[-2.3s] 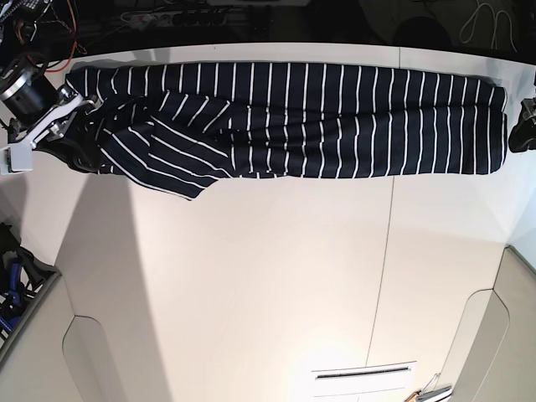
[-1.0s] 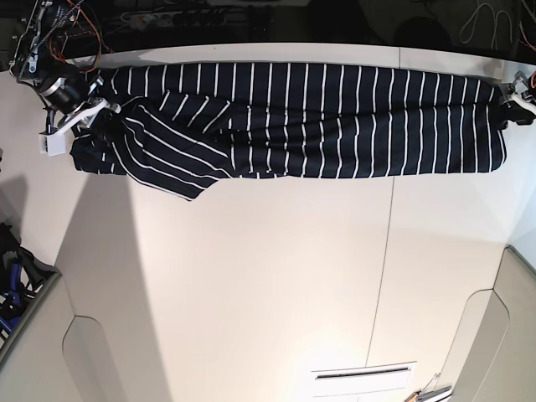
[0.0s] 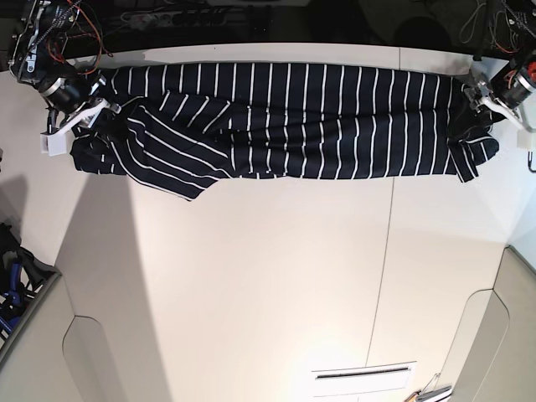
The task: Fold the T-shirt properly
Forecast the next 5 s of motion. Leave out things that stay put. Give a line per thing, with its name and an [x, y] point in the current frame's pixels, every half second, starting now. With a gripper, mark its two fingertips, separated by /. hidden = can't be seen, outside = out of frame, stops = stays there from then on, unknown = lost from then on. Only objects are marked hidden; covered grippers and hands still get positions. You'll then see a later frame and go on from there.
navy T-shirt with white stripes: [278, 124] [275, 124] [261, 125] [240, 125] [224, 123] [226, 121] stops
robot's left gripper: [460, 120]/[441, 121] [448, 119]/[445, 119] [451, 148]/[448, 146] [355, 133]/[352, 130] [311, 131]/[287, 102] [266, 130]/[243, 102] [312, 146]/[286, 122] [323, 152]/[296, 129] [337, 155]/[309, 134] [386, 161]/[358, 145] [386, 151]/[358, 135]
robot's right gripper: [124, 142]/[124, 142] [124, 142]/[124, 142] [125, 142]/[125, 142] [125, 142]/[125, 142] [130, 143]/[120, 141] [129, 155]/[118, 153] [80, 159]/[57, 154] [102, 141]/[78, 138] [100, 142]/[75, 138] [91, 141]/[65, 139] [115, 140]/[89, 140]

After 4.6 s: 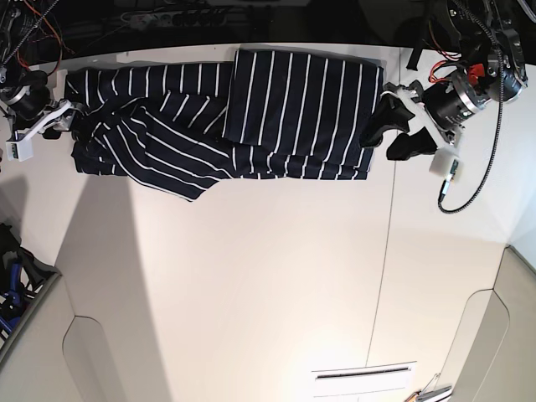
navy T-shirt with white stripes: [224, 119] [229, 120] [234, 121] [178, 148] [206, 147] [227, 145] [249, 142] stops
robot's left gripper: [387, 156]/[359, 140] [386, 150]/[358, 135] [391, 148]/[364, 132] [396, 138]/[368, 125] [385, 121]/[362, 115] [371, 119]/[349, 111] [377, 121]/[355, 114] [401, 130]/[383, 121] [346, 123]/[333, 110] [262, 100]/[249, 83] [263, 82]/[250, 70]
robot's right gripper: [89, 140]/[63, 139] [124, 139]/[98, 141] [117, 139]/[115, 139] [59, 196]/[57, 196] [129, 213]/[126, 214] [260, 176]/[253, 180] [328, 115]/[311, 133] [346, 146]/[328, 167] [238, 243]/[238, 244] [213, 232]/[213, 232] [214, 251]/[214, 251]

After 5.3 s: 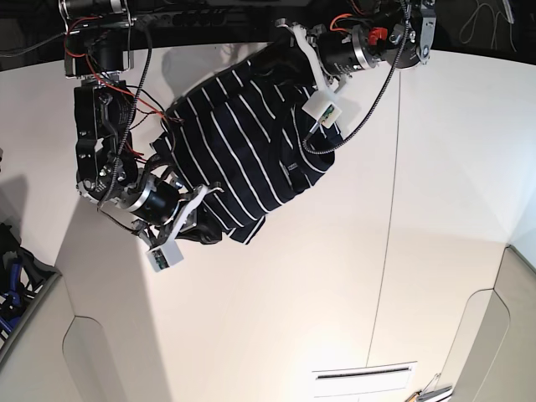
navy T-shirt with white stripes: [249, 142] [250, 142] [260, 164] [259, 174] [268, 180] [276, 181] [277, 181] [279, 181] [282, 178] [289, 172] [291, 169]
robot's left gripper: [264, 76]/[251, 65] [272, 73]/[259, 62] [319, 117]/[305, 109] [323, 143]/[310, 137] [336, 170]/[323, 165] [350, 181]/[337, 176] [350, 186]/[336, 179] [349, 161]/[335, 153] [357, 163]/[343, 157] [364, 179]/[349, 173] [358, 198]/[344, 194]
robot's right gripper: [219, 241]/[218, 242] [218, 231]/[218, 231] [220, 228]/[220, 228] [220, 225]/[220, 225] [220, 222]/[219, 222] [223, 225]/[222, 225] [214, 247]/[214, 248] [209, 256]/[209, 256] [218, 225]/[218, 225] [224, 189]/[224, 189] [230, 163]/[230, 163]

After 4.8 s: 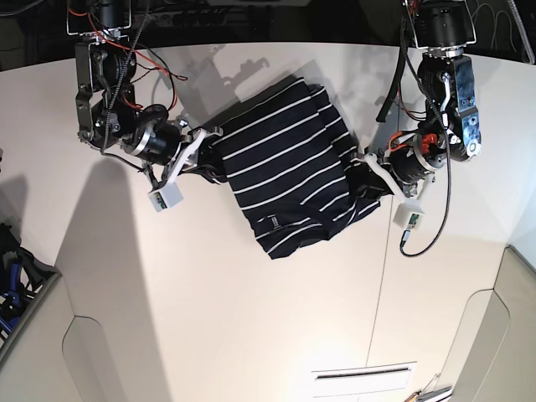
robot's left gripper: [361, 189]/[347, 185] [348, 209]/[334, 205] [341, 213]/[329, 209] [375, 213]/[362, 211] [416, 154]/[405, 153] [433, 71]/[423, 71] [432, 26]/[421, 26] outside outside outside outside
robot's right gripper: [227, 174]/[227, 174] [233, 158]/[233, 158] [236, 156]/[236, 156] [153, 191]/[153, 191] [122, 159]/[122, 159] [135, 105]/[134, 105] [127, 49]/[127, 49] outside outside outside outside

